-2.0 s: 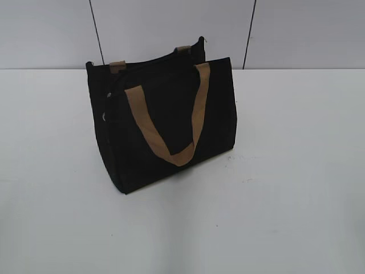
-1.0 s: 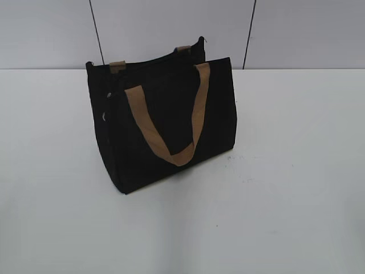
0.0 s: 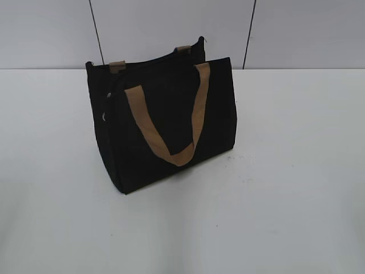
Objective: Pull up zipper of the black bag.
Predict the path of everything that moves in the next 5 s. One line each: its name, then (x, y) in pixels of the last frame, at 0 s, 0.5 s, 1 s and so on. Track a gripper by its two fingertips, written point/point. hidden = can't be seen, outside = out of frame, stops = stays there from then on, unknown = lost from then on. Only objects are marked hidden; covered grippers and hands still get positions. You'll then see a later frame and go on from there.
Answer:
metal zipper pull with ring: (107, 108) (107, 108) (107, 108) (107, 108) (107, 108) (107, 108) (101, 101) (89, 81) (109, 81) stops
robot's left gripper: outside outside (42, 119)/(54, 135) (78, 144)/(86, 162) (98, 129)/(105, 145) (106, 130)/(114, 145) (109, 137)/(111, 139) (85, 87)/(87, 90) (74, 69)/(76, 72) (68, 73)/(70, 77) (56, 54)/(59, 57)
robot's right gripper: outside outside outside outside outside outside outside outside (328, 3)/outside (163, 8)/outside (117, 49)/(127, 32)

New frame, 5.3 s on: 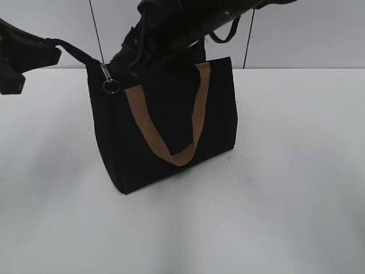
metal zipper pull with ring: (109, 81) (111, 71) (111, 70) (111, 71) (111, 72) (111, 72) (108, 73) (112, 73) (145, 59) (195, 46) (197, 55)
robot's left gripper: (53, 50)/(56, 53) (52, 27)/(55, 30) (53, 27)/(56, 29) (54, 27)/(57, 29) (54, 27)/(57, 30) (52, 45)/(55, 48) (26, 100)/(28, 103) (25, 103)/(27, 107) (24, 104)/(26, 107) (22, 104)/(24, 107) (24, 98)/(29, 106)
robot's right gripper: (114, 68)/(124, 52) (114, 70)/(125, 55) (114, 80)/(121, 63) (112, 79)/(117, 65) (113, 82)/(116, 74) (114, 77)/(114, 77) (117, 75)/(117, 75) (124, 71)/(124, 71) (149, 58)/(149, 58) (212, 41)/(212, 41) (215, 38)/(226, 33)

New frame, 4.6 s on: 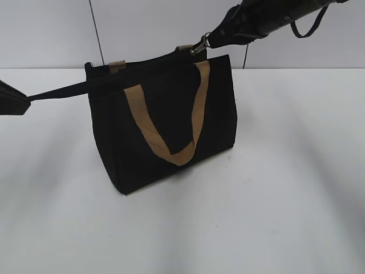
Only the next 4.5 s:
metal zipper pull with ring: (202, 45) (195, 58) stops
robot's left gripper: (23, 103)/(25, 107) (25, 90)/(37, 105) (4, 87)/(30, 96) outside outside outside outside outside stops
robot's right gripper: (214, 42)/(214, 42) (215, 36)/(230, 28) (264, 47)/(280, 33) (347, 58)/outside outside outside outside outside stops

